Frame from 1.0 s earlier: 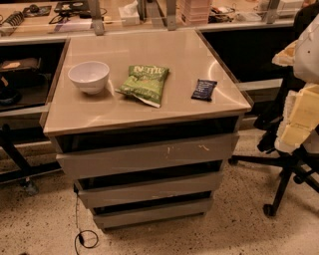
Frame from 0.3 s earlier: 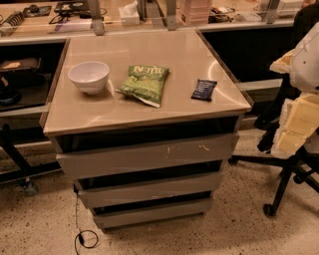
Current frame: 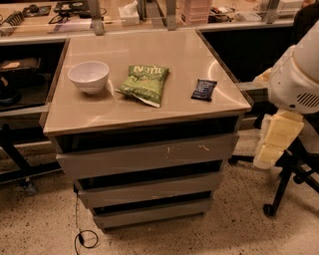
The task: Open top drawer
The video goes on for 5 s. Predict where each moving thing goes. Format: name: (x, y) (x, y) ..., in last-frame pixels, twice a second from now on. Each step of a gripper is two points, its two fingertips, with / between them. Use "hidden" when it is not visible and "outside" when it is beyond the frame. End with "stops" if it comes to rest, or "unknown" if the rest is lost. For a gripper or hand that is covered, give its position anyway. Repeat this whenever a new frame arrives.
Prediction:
grey wooden drawer: (145, 125) (145, 125) (145, 125) (145, 125) (145, 125) (145, 125) (145, 125) (145, 126) (146, 131) (147, 147) (147, 147)
robot gripper with yellow fingers: (254, 82)/(261, 165) (232, 98)/(237, 176) (213, 115)/(220, 187) (200, 128)/(201, 193) (191, 135)/(188, 192) (187, 138)/(183, 190) (185, 140)/(181, 188) (185, 142)/(181, 189) (185, 146)/(182, 196) (189, 155)/(187, 208) (192, 160)/(191, 216)

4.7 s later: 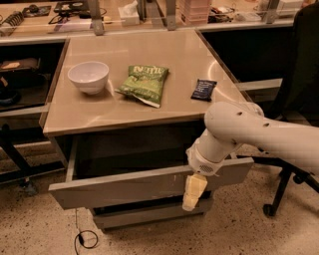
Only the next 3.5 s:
grey wooden drawer: (147, 147) (147, 148) (148, 156) (149, 164) (149, 165) (150, 169) (151, 176) (152, 180)
robot gripper with yellow fingers: (188, 155)/(187, 209) (194, 162)/(193, 220) (201, 172)/(199, 232) (205, 179)/(203, 239) (206, 181)/(204, 243) (207, 185)/(207, 249) (212, 191)/(213, 253) (216, 194)/(217, 253)

